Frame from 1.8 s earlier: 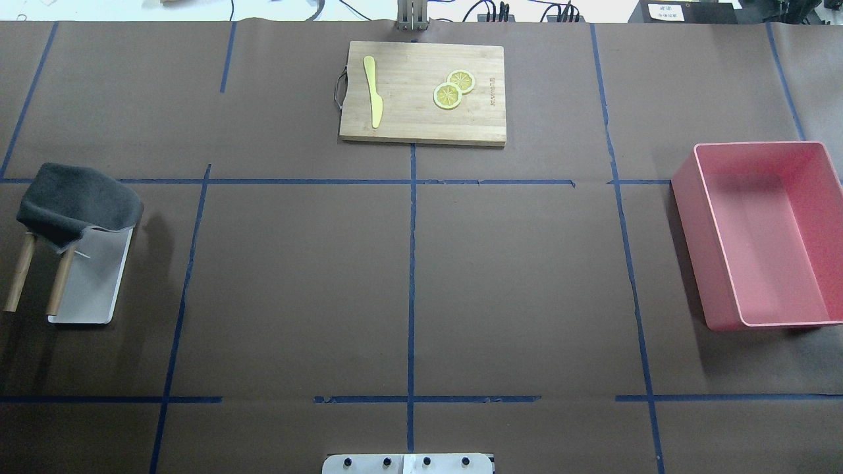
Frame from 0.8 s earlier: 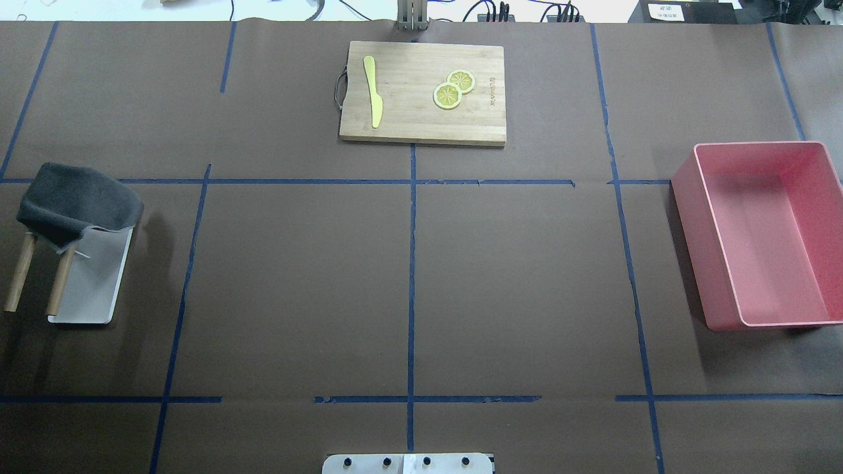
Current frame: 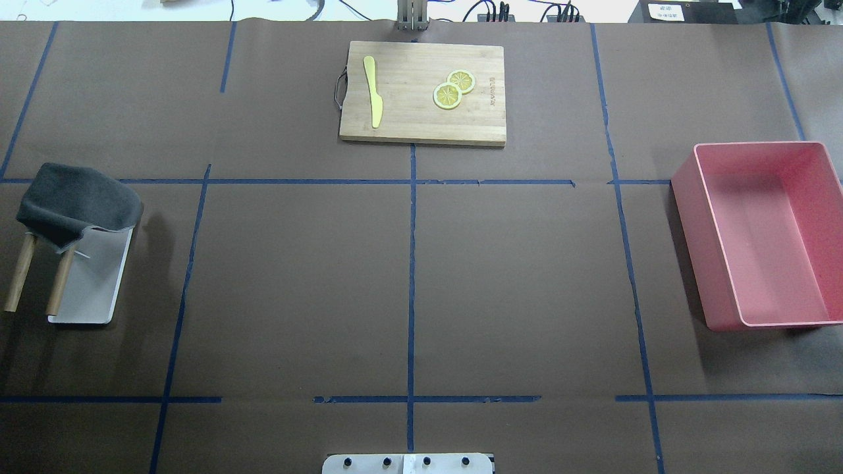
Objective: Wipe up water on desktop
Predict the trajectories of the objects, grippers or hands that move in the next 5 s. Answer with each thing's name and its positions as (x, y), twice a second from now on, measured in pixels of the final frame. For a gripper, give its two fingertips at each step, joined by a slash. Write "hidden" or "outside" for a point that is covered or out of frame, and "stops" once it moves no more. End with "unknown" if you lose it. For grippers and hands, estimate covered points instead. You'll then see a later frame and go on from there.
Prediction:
dark grey cloth: (79, 205) (79, 205) (79, 205) (79, 205) (78, 205) (77, 205) (147, 183) (262, 199) (335, 216) (376, 220) (408, 216)
robot's left gripper: outside outside/(5, 194) outside/(32, 201) (13, 203)/(38, 206) (24, 205)/(33, 206) (41, 205)/(42, 205) (101, 163)/(102, 163) (239, 176)/(240, 175) (329, 201)/(330, 201) (358, 200)/(359, 200) (400, 193)/(401, 192)
robot's right gripper: outside outside outside outside outside outside outside outside (751, 186)/(790, 174) (660, 187)/(699, 172) (581, 196)/(622, 180)

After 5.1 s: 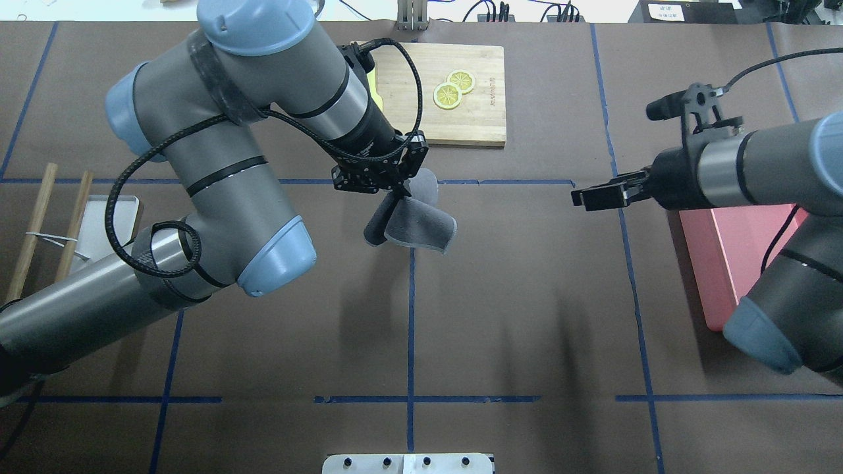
dark grey cloth: (414, 216) (427, 223) (440, 231) (451, 239) (454, 249) (454, 254) (457, 252) (460, 248) (458, 237) (494, 225) (540, 214)
robot's left gripper: (407, 190)/(408, 189) (433, 191)/(434, 190) (443, 204)/(444, 203) (451, 212)/(452, 212) (459, 225)/(460, 224) (463, 234)/(464, 233) (462, 235)/(463, 235) (461, 237)/(464, 234) (435, 235)/(477, 210) (373, 182)/(420, 154) (309, 151)/(356, 127)
robot's right gripper: (565, 201)/(607, 185) (482, 235)/(527, 214) (439, 264)/(486, 240) (436, 262)/(485, 238) (437, 262)/(486, 238) (434, 266)/(483, 242) (444, 258)/(475, 243) (460, 248)/(467, 244) (467, 246)/(470, 244) (501, 244)/(504, 242) (560, 211)/(563, 209)

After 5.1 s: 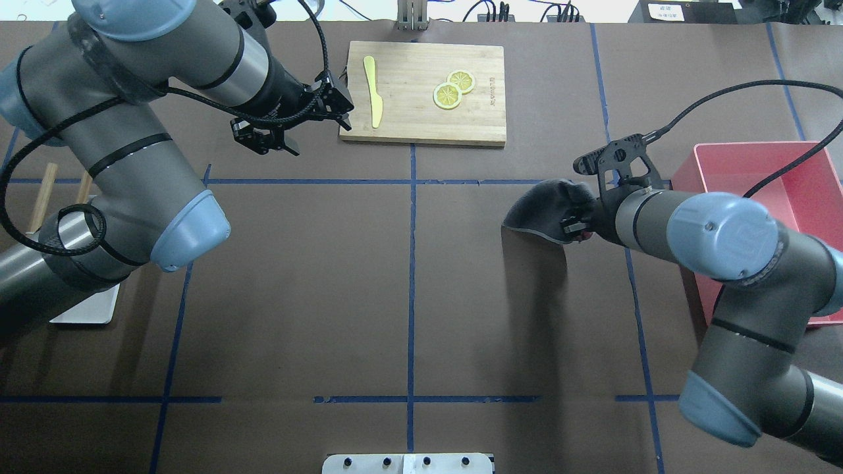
dark grey cloth: (548, 212) (536, 242) (523, 271) (526, 279) (533, 278) (551, 279) (515, 290) (457, 296) (496, 285) (570, 258) (707, 219)
robot's left gripper: (299, 147)/(346, 125) (243, 129)/(290, 110) (172, 102)/(220, 89) (121, 83)/(170, 73) (96, 77)/(147, 68) (66, 76)/(119, 70) (59, 78)/(114, 73) (56, 81)/(111, 75) (54, 81)/(109, 75) (51, 80)/(107, 74) (38, 83)/(95, 78)
robot's right gripper: (573, 209)/(577, 207) (633, 228)/(637, 227) (561, 266)/(564, 265) (465, 286)/(469, 285) (533, 272)/(537, 272) (584, 270)/(587, 269) (506, 283)/(509, 283) (449, 288)/(452, 288) (521, 274)/(524, 274) (607, 249)/(611, 249) (740, 194)/(745, 193)

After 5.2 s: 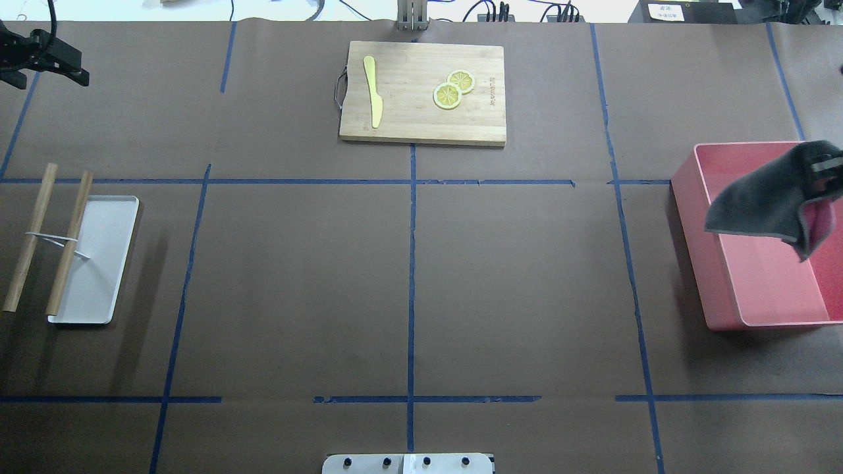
dark grey cloth: (780, 200) (810, 222) (778, 249) (768, 255) stops
robot's left gripper: (24, 81)/(82, 79) (5, 79)/(64, 80) outside/(58, 83) outside/(50, 88) outside outside outside outside outside outside outside
robot's right gripper: (813, 195)/(817, 195) outside (829, 227)/(838, 225) (805, 235)/(841, 225) outside outside outside outside outside stops

